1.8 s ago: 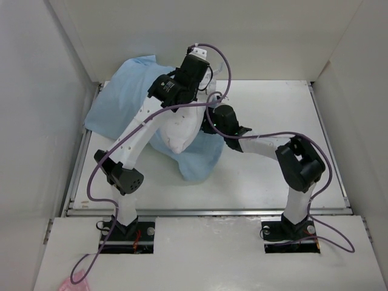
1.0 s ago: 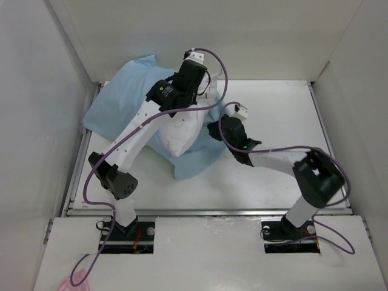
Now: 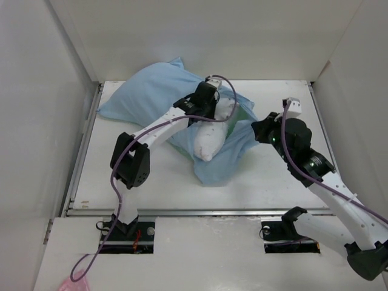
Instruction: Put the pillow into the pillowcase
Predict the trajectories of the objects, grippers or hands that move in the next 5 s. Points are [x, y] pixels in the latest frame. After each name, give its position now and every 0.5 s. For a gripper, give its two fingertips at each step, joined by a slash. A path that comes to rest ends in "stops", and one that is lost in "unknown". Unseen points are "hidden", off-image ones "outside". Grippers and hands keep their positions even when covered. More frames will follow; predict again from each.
white pillow: [179, 112] [182, 115] [184, 118] [185, 120] [188, 112] [197, 103] [203, 109] hidden hidden hidden [203, 121]
blue and green pillowcase: [180, 116] [183, 116] [187, 121] [189, 124] [191, 120] [206, 109] [206, 116] [209, 124] [209, 124] [208, 124] [207, 128]
robot's left gripper: [209, 115]/[212, 115] [215, 116]/[235, 124] [198, 103]/[222, 110] [203, 148]/[223, 159] [222, 140]/[223, 141] [236, 134]/[238, 134] [214, 128]/[236, 133] [198, 115]/[222, 119] [206, 162]/[225, 174] [203, 156]/[204, 157] [181, 159]/[182, 159]
robot's right gripper: [254, 122]/[254, 122] [249, 113]/[249, 113] [255, 121]/[267, 123] [238, 154]/[249, 156] [241, 152]/[241, 152] [238, 144]/[238, 144] [258, 129]/[258, 129] [249, 124]/[264, 127] [260, 107]/[282, 111] [245, 122]/[266, 119] [261, 125]/[282, 124]

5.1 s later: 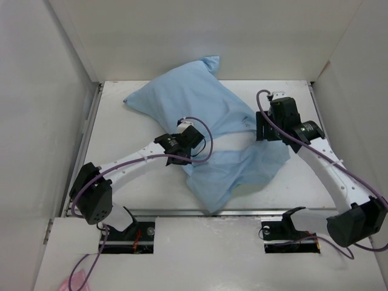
blue and green pillowcase: [207, 129] [207, 129] [206, 129] [206, 129] [203, 127] stops
robot's left gripper: [180, 159]/[182, 159] [182, 154]/[184, 154] [181, 149]/[184, 149] [186, 131]/[204, 135] [215, 119]/[217, 119] [218, 120]/[220, 120] [218, 119]/[220, 119] [226, 121]/[227, 122] [206, 178]/[207, 179] [191, 159]/[205, 162] [194, 149]/[202, 151]
robot's right gripper: [258, 133]/[274, 132] [238, 108]/[238, 108] [238, 114]/[256, 111] [246, 134]/[261, 130] [236, 137]/[236, 137] [231, 130]/[241, 128] [241, 125]/[251, 123] [224, 125]/[224, 125] [232, 113]/[244, 115] [247, 117]/[264, 119] [251, 117]/[258, 117]

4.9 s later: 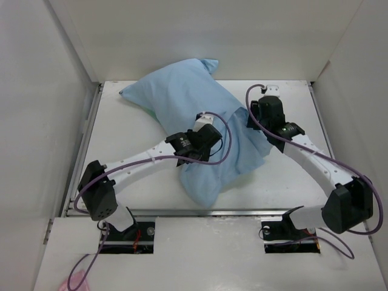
blue and green pillowcase: [201, 126] [203, 125] [207, 122] [207, 131] [208, 132] [209, 132] [209, 132] [206, 133] [209, 131] [216, 129] [208, 137]
robot's left gripper: [194, 151]/[203, 153] [196, 144]/[197, 144] [193, 127]/[194, 127] [197, 171]/[198, 171] [179, 162]/[202, 163] [129, 128]/[146, 114] [129, 100]/[140, 87] [153, 96]/[154, 95] [139, 114]/[140, 114] [100, 89]/[102, 88] [112, 88]/[114, 87]
robot's right gripper: [250, 117]/[259, 118] [266, 113]/[266, 113] [270, 102]/[270, 102] [262, 146]/[262, 146] [278, 113]/[297, 124] [248, 104]/[266, 106] [260, 112]/[280, 117] [251, 155]/[267, 165] [255, 138]/[255, 138] [293, 112]/[293, 112] [270, 137]/[272, 137]

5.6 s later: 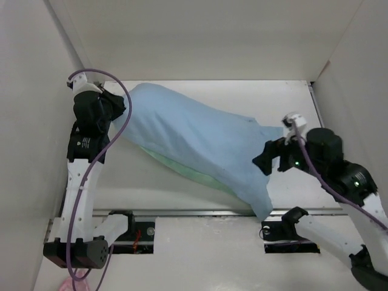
blue and green pillowcase: [200, 145] [194, 139] [192, 133] [207, 135] [219, 124] [193, 108] [185, 98] [192, 97] [192, 94] stops
robot's left gripper: [119, 97]/[120, 96] [115, 84]/[116, 83] [100, 80]/[102, 79] [81, 66]/[83, 65] [135, 98]/[136, 97] [113, 83]/[115, 82] [102, 71]/[104, 70] [120, 78]/[138, 66] [65, 51]/[83, 34] [105, 116]/[123, 101] [117, 130]/[133, 117]
robot's right gripper: [252, 158]/[271, 149] [219, 193]/[238, 181] [239, 157]/[240, 157] [279, 116]/[279, 116] [253, 111]/[254, 111] [260, 92]/[261, 92] [254, 58]/[255, 58] [239, 62]/[255, 63] [290, 30]/[310, 34] [255, 101]/[273, 105] [252, 107]/[268, 109]

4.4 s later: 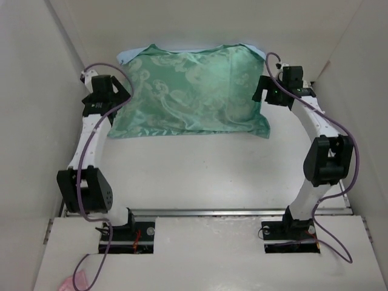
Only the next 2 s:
blue and green pillowcase: [191, 92] [191, 92] [194, 90] [200, 112] [200, 125]
robot's left gripper: [105, 110]/[124, 96] [114, 128]/[130, 114] [136, 113]/[137, 112] [132, 116]/[134, 114] [91, 121]/[109, 100]
robot's right gripper: [254, 98]/[271, 101] [253, 105]/[270, 107] [244, 105]/[248, 105] [259, 114]/[266, 116] [274, 95]/[294, 102]

